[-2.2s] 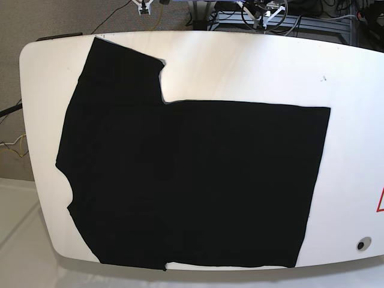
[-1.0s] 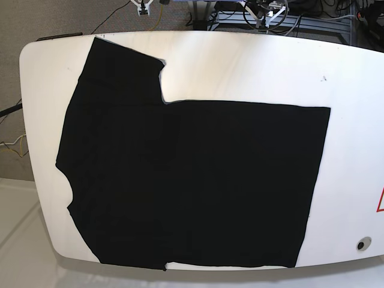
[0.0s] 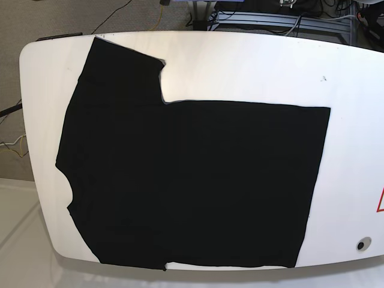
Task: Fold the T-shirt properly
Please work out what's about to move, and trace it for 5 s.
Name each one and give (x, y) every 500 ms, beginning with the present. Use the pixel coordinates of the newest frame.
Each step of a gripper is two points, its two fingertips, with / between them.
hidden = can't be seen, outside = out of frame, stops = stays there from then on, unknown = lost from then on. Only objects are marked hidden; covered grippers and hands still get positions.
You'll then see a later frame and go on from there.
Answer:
robot's left gripper: outside outside (302, 6)/(302, 6) (309, 17)/(309, 17) (305, 34)/(305, 34) (314, 52)/(307, 49) (323, 56)/(304, 50) (323, 78)/(305, 75) (334, 100)/(322, 100) (342, 106)/(328, 109) (345, 109)/(332, 113)
robot's right gripper: outside outside outside (107, 8)/(106, 9) (118, 28)/(118, 28) (110, 40)/(108, 41) (113, 49)/(100, 49) (112, 68)/(97, 69) (104, 77)/(90, 77) (113, 82)/(99, 81) (107, 81)/(94, 80)

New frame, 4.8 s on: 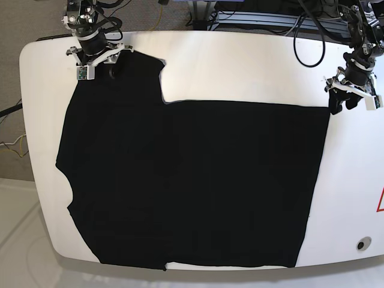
robot's left gripper: (349, 110)/(335, 113) (344, 106)/(331, 110) (341, 103)/(328, 107) (339, 99)/(326, 103) (342, 105)/(330, 110) (347, 105)/(335, 110) (345, 107)/(334, 113) (343, 106)/(332, 112) (342, 103)/(332, 109) (341, 104)/(331, 110) (332, 108)/(325, 112)
robot's right gripper: (116, 78)/(103, 78) (90, 73)/(77, 71) (89, 71)/(76, 69) (92, 72)/(78, 71) (100, 78)/(87, 78) (108, 73)/(94, 73) (107, 73)/(94, 73) (100, 74)/(86, 74) stops

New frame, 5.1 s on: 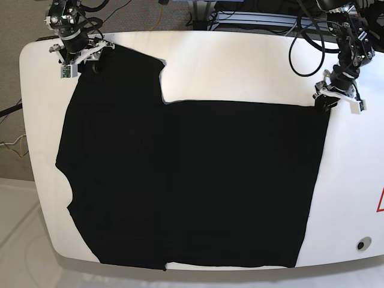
robot's left gripper: (330, 108)/(322, 112) (334, 111)/(324, 116) (335, 111)/(326, 116) (334, 111)/(324, 116) (321, 114)/(320, 115) (320, 114)/(319, 114) (319, 112)/(319, 112) (320, 111)/(320, 111) (320, 111)/(319, 111) (319, 106)/(319, 106) (320, 99)/(319, 99)
robot's right gripper: (100, 72)/(86, 72) (101, 72)/(86, 72) (99, 72)/(85, 72) (99, 73)/(85, 73) (99, 73)/(85, 73) (98, 73)/(84, 73) (98, 72)/(84, 72) (97, 72)/(86, 72) (93, 70)/(92, 70) (90, 58)/(89, 58) (86, 54)/(85, 54)

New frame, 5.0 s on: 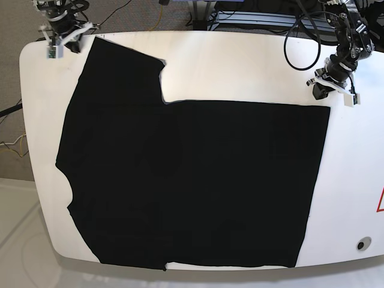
robot's left gripper: (320, 99)/(320, 99) (319, 100)/(319, 100) (322, 100)/(322, 100) (321, 100)/(321, 100) (322, 100)/(318, 101) (322, 100)/(317, 101) (321, 101)/(313, 103) stops
robot's right gripper: (82, 53)/(81, 53) (89, 59)/(74, 58) (83, 61)/(68, 59) (89, 53)/(74, 52) (90, 62)/(75, 60) (91, 64)/(77, 62) (94, 61)/(80, 59) (95, 62)/(81, 60) (96, 62)/(82, 60) (101, 61)/(87, 59) (107, 63)/(92, 62)

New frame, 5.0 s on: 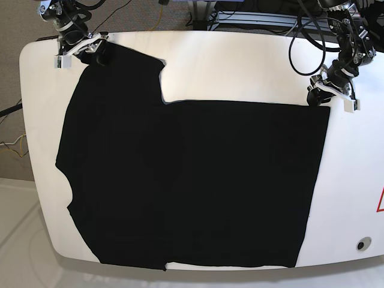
robot's left gripper: (322, 102)/(313, 104) (322, 102)/(313, 105) (321, 102)/(313, 105) (321, 102)/(312, 105) (330, 101)/(321, 105) (341, 102)/(333, 107) (343, 104)/(330, 111) (332, 107)/(323, 111) (326, 108)/(318, 112) stops
robot's right gripper: (107, 63)/(93, 61) (111, 65)/(97, 63) (111, 65)/(97, 64) (110, 66)/(97, 64) (112, 66)/(97, 64) (111, 67)/(97, 66) (110, 67)/(98, 66) (111, 69)/(98, 68) stops

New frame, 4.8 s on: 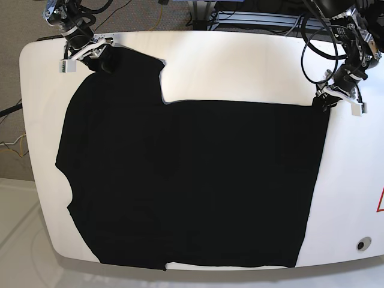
robot's left gripper: (328, 108)/(319, 112) (325, 109)/(316, 113) (321, 112)/(321, 112) (327, 107)/(318, 110) (326, 105)/(317, 109) (328, 108)/(317, 112) (320, 107)/(318, 108) (320, 107)/(320, 107) (319, 108)/(319, 108) (324, 110)/(312, 113) (325, 112)/(313, 115)
robot's right gripper: (112, 71)/(100, 69) (113, 71)/(101, 70) (112, 71)/(103, 71) (114, 70)/(104, 70) (111, 66)/(110, 66) (110, 67)/(109, 67) stops

